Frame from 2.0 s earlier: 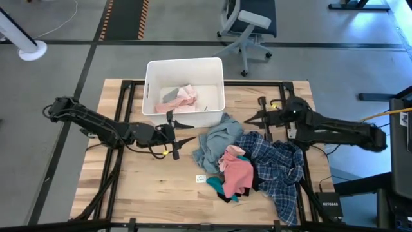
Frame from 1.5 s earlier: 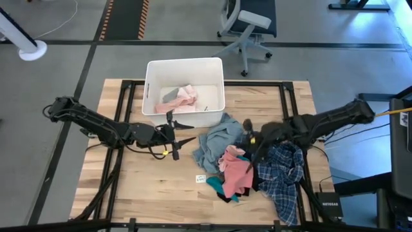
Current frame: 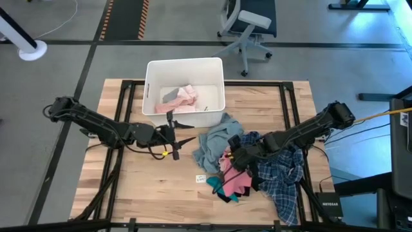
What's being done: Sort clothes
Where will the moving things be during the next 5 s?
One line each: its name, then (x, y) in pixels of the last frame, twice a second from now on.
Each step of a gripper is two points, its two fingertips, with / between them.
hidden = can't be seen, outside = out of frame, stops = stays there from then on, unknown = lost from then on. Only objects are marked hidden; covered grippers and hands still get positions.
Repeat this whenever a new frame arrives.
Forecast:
dark pink cloth: (236, 173) (230, 169) (224, 133) (212, 93) (195, 81) (203, 94) (206, 99) stops
robot's right gripper: (234, 163)/(228, 154) (229, 154)/(228, 152) (225, 118)/(225, 117) (219, 62)/(219, 61) (199, 57)/(199, 56) (200, 75)/(200, 68) (214, 98)/(210, 87) (229, 138)/(222, 129) (233, 157)/(226, 149) (229, 159)/(222, 152) (229, 158)/(224, 153)

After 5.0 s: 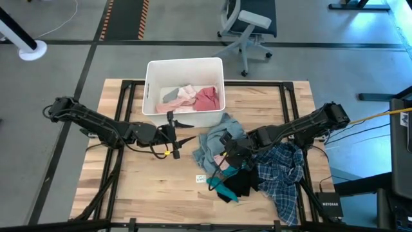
light pink cloth: (229, 157) (227, 157) (222, 149) (217, 122) (216, 87) (209, 65) (203, 71) (202, 80) (204, 92) (204, 97) (204, 97)
robot's right gripper: (228, 158)/(224, 153) (226, 153)/(225, 153) (222, 142)/(221, 141) (219, 111)/(219, 111) (220, 65)/(220, 65) (213, 44)/(213, 44) (205, 52)/(205, 52) (205, 67)/(204, 64) (219, 73)/(218, 63) (237, 105)/(233, 96) (247, 126)/(244, 117)

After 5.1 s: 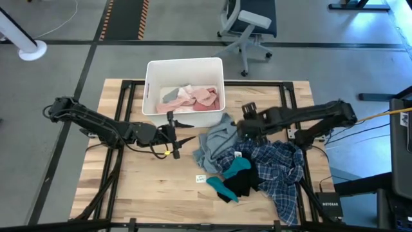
teal sock: (237, 166) (235, 171) (234, 174) (234, 176) (234, 176) (234, 176) (233, 174) (233, 173) (233, 173) (228, 153) (223, 129)
robot's right gripper: (248, 128)/(246, 120) (237, 156)/(234, 148) (236, 158)/(234, 150) (241, 155)/(237, 146) (247, 153)/(243, 145) (247, 176)/(242, 167) (245, 175)/(241, 167) (245, 173)/(241, 165) (244, 167)/(242, 165) (242, 163)/(241, 163) (235, 137)/(235, 136)

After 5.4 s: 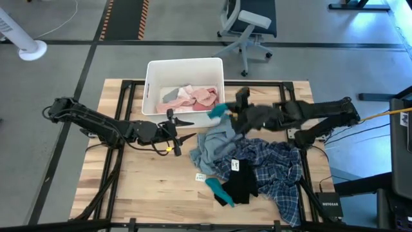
teal sock: (218, 110) (211, 102) (205, 97) (204, 103) (203, 106) stops
teal sock with tag: (219, 191) (219, 191) (219, 191) (219, 191) (219, 191) (219, 191) (219, 191) (218, 191) (216, 190) (212, 184) (211, 164)
robot's right gripper: (226, 105)/(226, 104) (220, 82)/(220, 81) (210, 91)/(209, 89) (215, 104)/(212, 95) (227, 156)/(221, 149) (227, 181)/(220, 178) (222, 183)/(215, 183) (221, 187)/(214, 188) (214, 185)/(213, 186) (211, 179)/(211, 179) (211, 161)/(211, 161)

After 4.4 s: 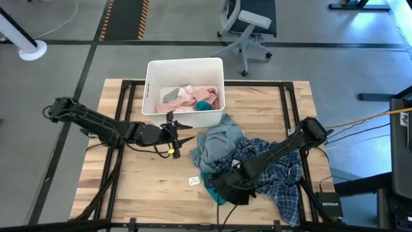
teal sock with tag: (212, 188) (211, 171) (210, 130) (209, 102) (210, 96) (210, 100) (203, 104) stops
robot's right gripper: (211, 182)/(211, 182) (211, 166)/(211, 166) (216, 129)/(216, 129) (212, 82)/(212, 81) (209, 80)/(210, 71) (218, 92)/(216, 82) (211, 90)/(211, 80) (221, 136)/(217, 127) (240, 177)/(234, 168) (253, 180)/(248, 171) (251, 175)/(249, 165)

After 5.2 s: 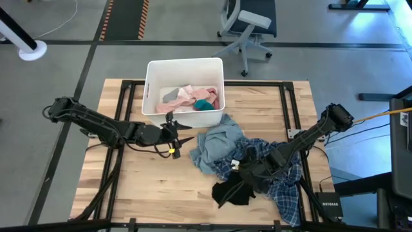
black garment: (236, 185) (235, 185) (233, 186) (232, 186) (227, 179) (220, 149) (211, 108) (204, 78) (204, 87) (203, 93) (203, 93)
robot's right gripper: (247, 177)/(244, 168) (240, 178)/(238, 168) (239, 174)/(236, 166) (240, 171)/(239, 170) (233, 171)/(233, 170) (225, 147)/(225, 147) (221, 93)/(221, 92) (214, 62)/(214, 61) (210, 72)/(210, 70) (214, 78)/(213, 65) (232, 131)/(226, 119)

